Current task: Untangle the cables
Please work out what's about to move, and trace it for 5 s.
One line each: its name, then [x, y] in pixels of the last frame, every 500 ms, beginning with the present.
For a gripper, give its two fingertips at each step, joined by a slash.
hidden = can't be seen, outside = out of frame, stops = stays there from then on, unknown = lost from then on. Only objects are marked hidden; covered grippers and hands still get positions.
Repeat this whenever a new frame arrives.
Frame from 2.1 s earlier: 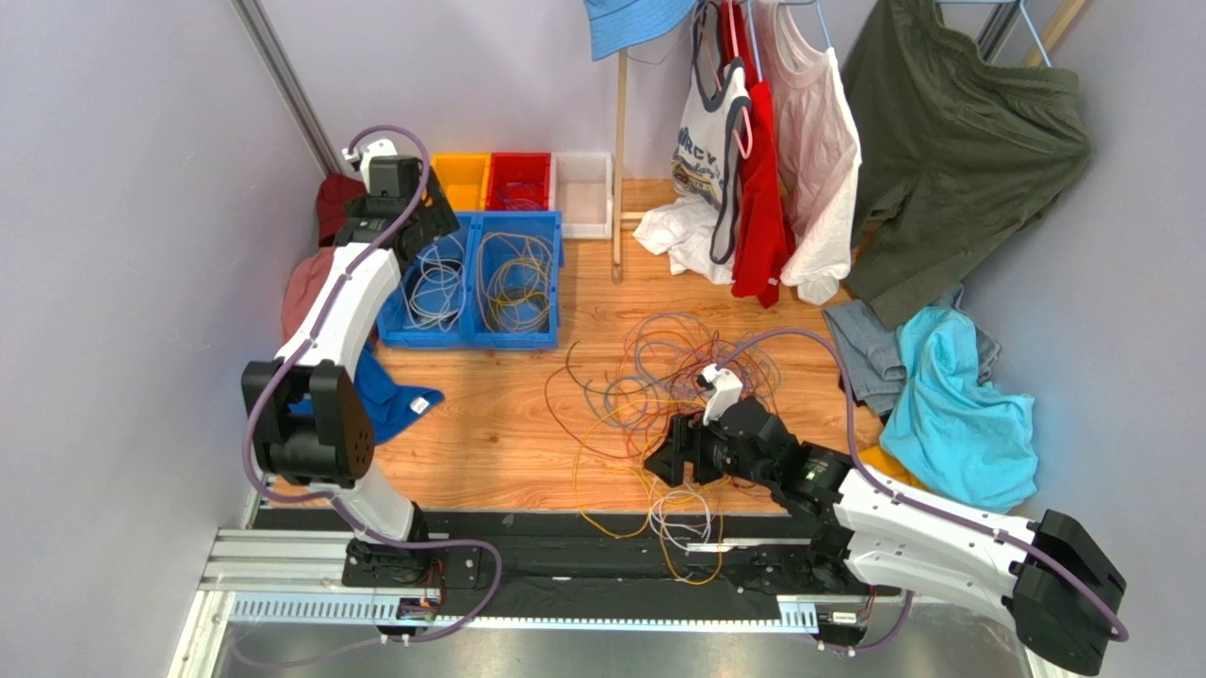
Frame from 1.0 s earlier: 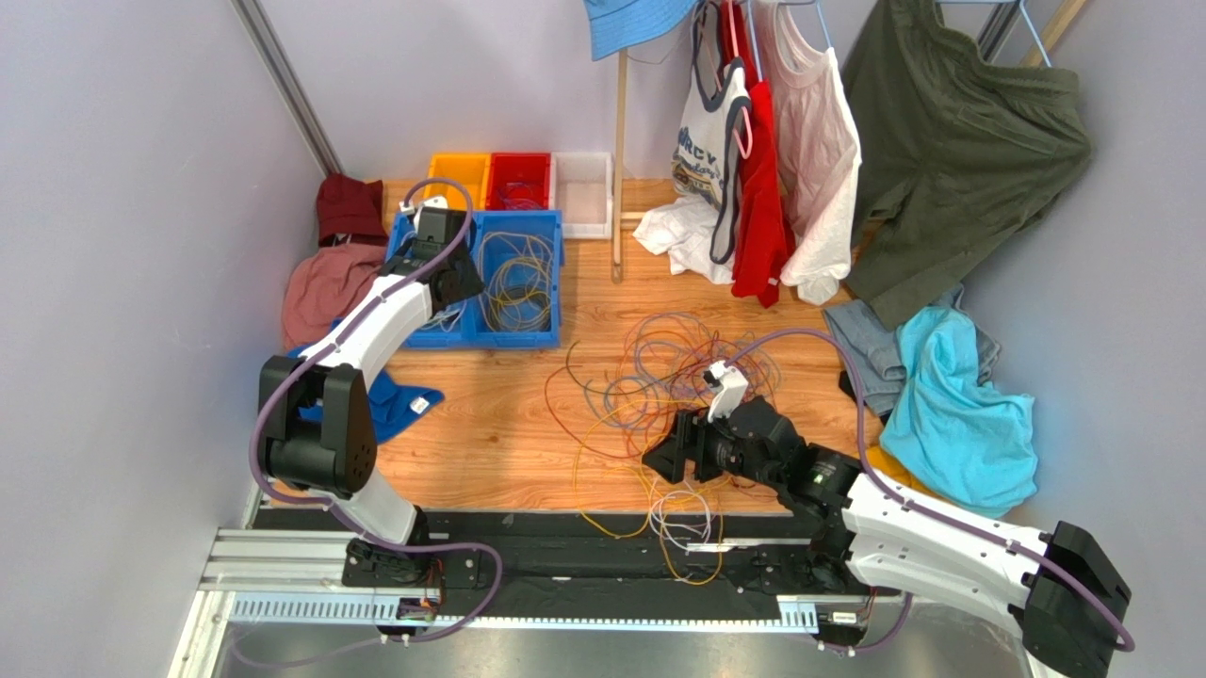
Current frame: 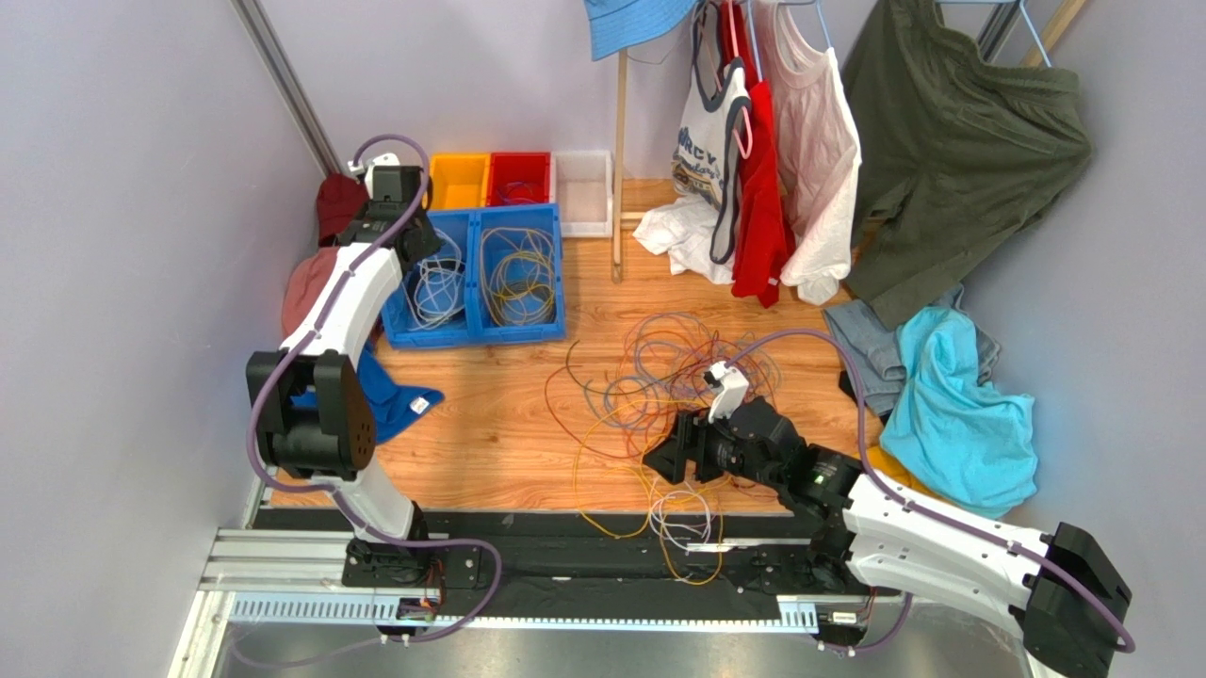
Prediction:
orange cable: [667, 380] [667, 380] [667, 380] [667, 380] [667, 380] [687, 321] [675, 350] [672, 367] [673, 367] [673, 367] [655, 343]
yellow cable: [650, 493] [650, 493] [650, 493] [650, 493] [650, 493] [680, 413] [701, 440] [706, 460] [708, 462] [710, 469] [709, 482]
robot's left gripper: [416, 250]/[424, 246] [409, 246]/[457, 225] [518, 305]/[569, 299] [562, 404]/[611, 406] [556, 421]/[603, 421] [547, 397]/[594, 399] [555, 351]/[602, 361] [586, 348]/[633, 367] [621, 352]/[662, 374] [652, 336]/[685, 354] [639, 294]/[639, 294]
robot's right gripper: [645, 458]/[673, 450] [648, 457]/[677, 448] [684, 390]/[725, 387] [694, 403]/[730, 403] [690, 428]/[710, 427] [694, 300]/[694, 300] [692, 328]/[692, 328] [702, 345]/[702, 345] [710, 355]/[710, 355] [707, 367]/[707, 367] [723, 379]/[755, 371]

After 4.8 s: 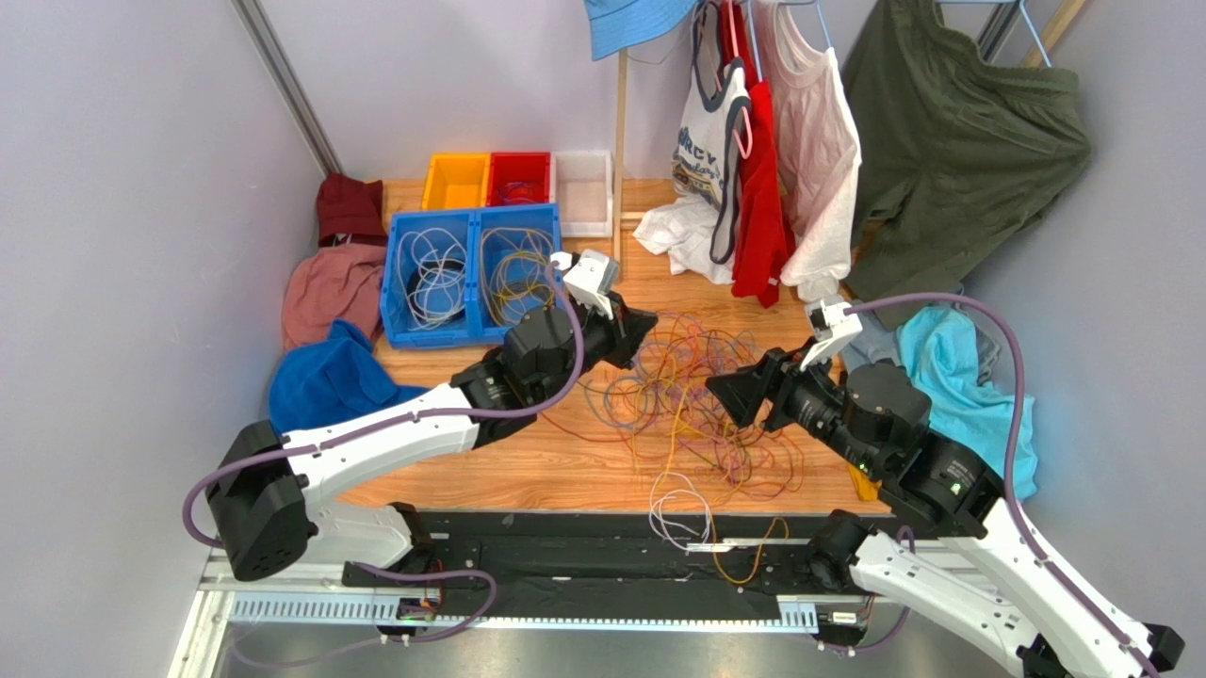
orange cable: [669, 367] [624, 287] [546, 181] [560, 157] [596, 175] [593, 182] [593, 186] [613, 281] [619, 340] [618, 362] [618, 362]
robot's left gripper: [654, 315]/[654, 315] [587, 213]/[587, 213] [503, 57]/[503, 57] [526, 44]/[526, 44] [542, 58]/[542, 58] [541, 67]/[541, 67] [549, 75]/[549, 75] [557, 159]/[558, 159] [534, 306]/[589, 319] [548, 315]/[590, 339] [602, 323]/[636, 356]
robot's right gripper: [709, 379]/[736, 370] [734, 379]/[765, 372] [686, 380]/[714, 372] [655, 368]/[681, 357] [628, 356]/[655, 346] [646, 345]/[673, 334] [634, 357]/[661, 348] [651, 331]/[651, 331] [708, 250]/[708, 250] [691, 260]/[691, 260] [682, 268]/[682, 268]

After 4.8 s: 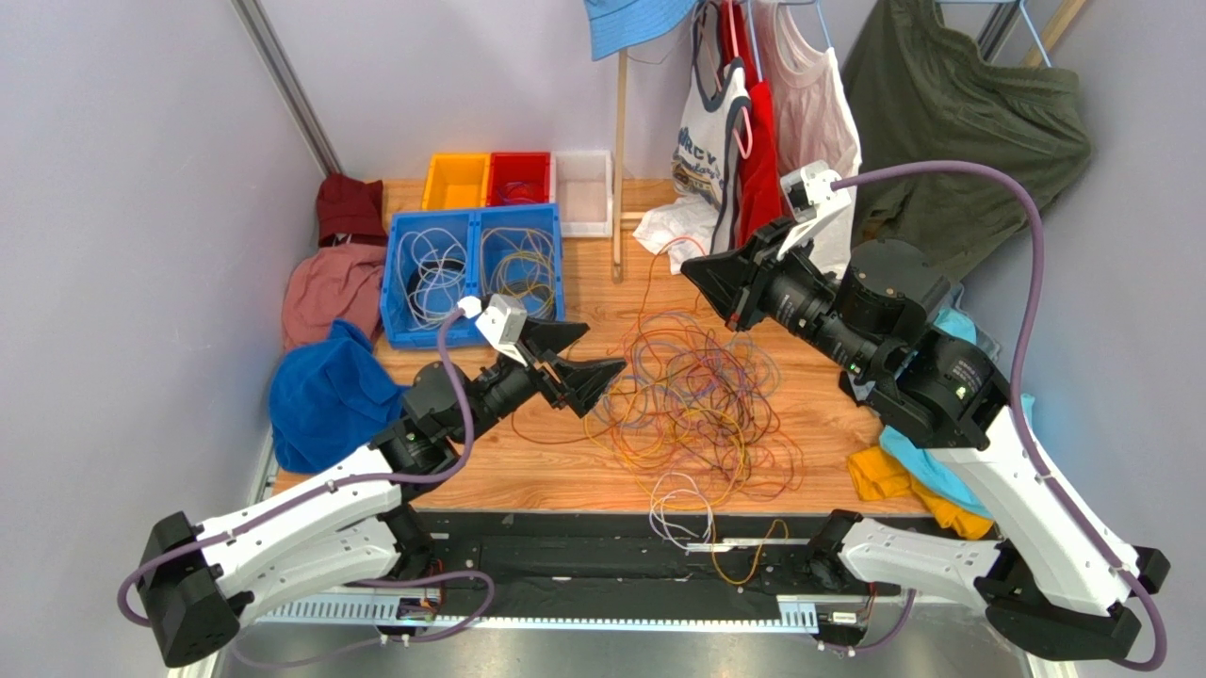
orange cable: [618, 362] [618, 363] [623, 353] [591, 276] [554, 158] [551, 81] [553, 63] [564, 71] [570, 104] [580, 152] [584, 182]
robot's left gripper: [588, 327]/[623, 359] [633, 320]/[664, 352] [646, 340]/[646, 340] [576, 206]/[576, 206] [537, 67]/[537, 67] [494, 13]/[494, 13] outside outside [553, 51]/[553, 51] [556, 94]/[559, 93] [551, 103]/[585, 95]
robot's right gripper: [686, 263]/[686, 263] [679, 273]/[679, 273] [695, 280]/[695, 280] [677, 348]/[709, 337] [684, 369]/[712, 359] [672, 418]/[693, 409] [671, 434]/[691, 426] stops

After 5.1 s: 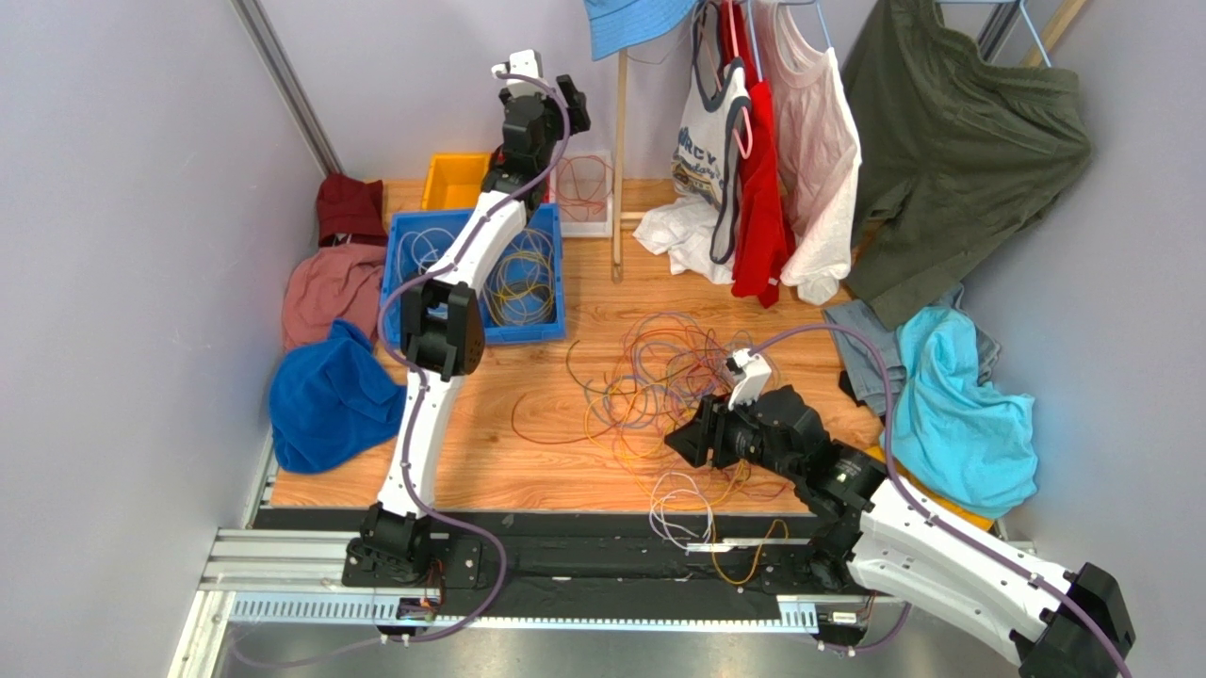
pink cable: [693, 411] [693, 411] [693, 411] [693, 411] [693, 411] [693, 411] [692, 411] [684, 407] [644, 384] [637, 403] [635, 429]
robot's left gripper: [547, 102]/[583, 95] [546, 145]/[598, 135] [558, 300]/[612, 297] [586, 390]/[633, 391] [598, 403]/[642, 405] [566, 415]/[610, 415] [558, 427]/[600, 426] [552, 426]/[594, 424] [503, 393]/[538, 387] [519, 398]/[553, 397] [545, 388]/[577, 402]
robot's right gripper: [666, 439]/[684, 433] [678, 431]/[698, 426] [703, 402]/[733, 398] [706, 425]/[733, 424] [698, 424]/[729, 421] [670, 399]/[698, 395] [660, 427]/[688, 420] [669, 422]/[669, 422] [617, 298]/[617, 298] [624, 307]/[624, 307] [650, 369]/[650, 369]

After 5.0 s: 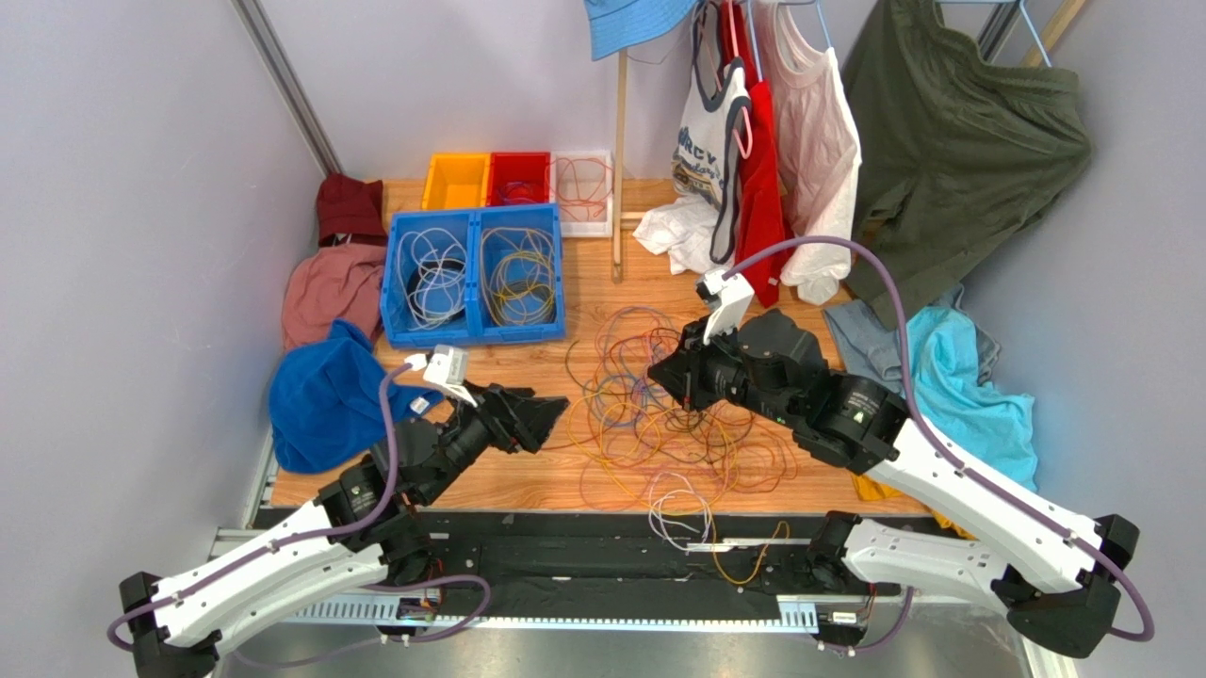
pink cable: [635, 429] [633, 422] [633, 422] [612, 364] [571, 225] [568, 153] [565, 155] [554, 169] [548, 238] [553, 297] [700, 370]
robot's left gripper: [534, 390]/[567, 398] [606, 404]/[626, 438] [628, 420]/[635, 436] [623, 382]/[623, 382] [560, 172]/[560, 172] [570, 89]/[570, 89] [583, 99]/[583, 99] [543, 123]/[543, 123] [379, 145]/[379, 145] [435, 209]/[435, 209] [529, 329]/[574, 333]
robot's right gripper: [651, 369]/[651, 369] [647, 352]/[647, 352] [642, 352]/[642, 352] [660, 356]/[689, 345] [711, 382]/[733, 375] [664, 401]/[689, 389] [612, 370]/[640, 360] [636, 352]/[636, 352] [817, 348]/[817, 348] [835, 353]/[835, 353] [761, 298]/[761, 298]

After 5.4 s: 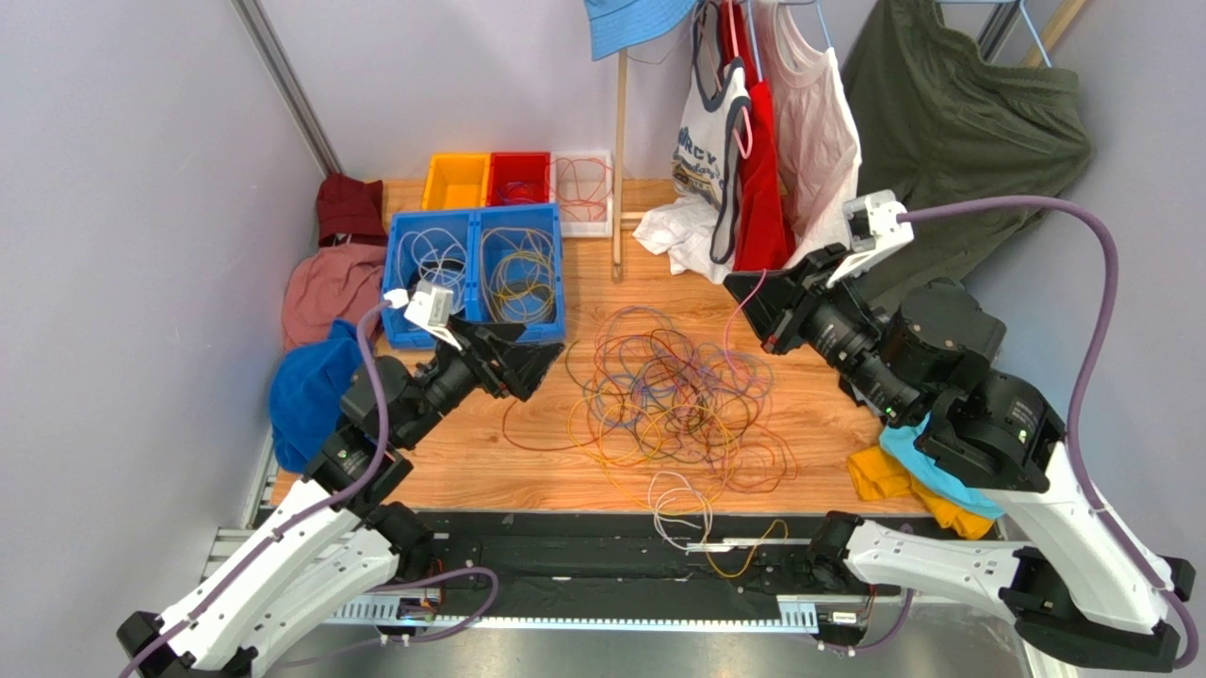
pink cable: [718, 367] [694, 365] [686, 367] [685, 368] [663, 349] [607, 274] [572, 119] [541, 103] [539, 61] [562, 56] [567, 85]
robot's left gripper: [526, 326]/[562, 341] [623, 345]/[642, 399] [675, 343]/[695, 399] [702, 370]/[702, 370] [677, 346]/[677, 346] [575, 208]/[575, 208] [544, 4]/[544, 4] outside outside outside [564, 81]/[564, 81]
robot's right gripper: [727, 276]/[727, 276] [676, 289]/[676, 289] [656, 300]/[656, 300] [653, 302]/[653, 302] [674, 307]/[727, 293] [735, 328]/[794, 325] [705, 385]/[755, 378] [672, 419]/[717, 413] [667, 423]/[711, 414] stops

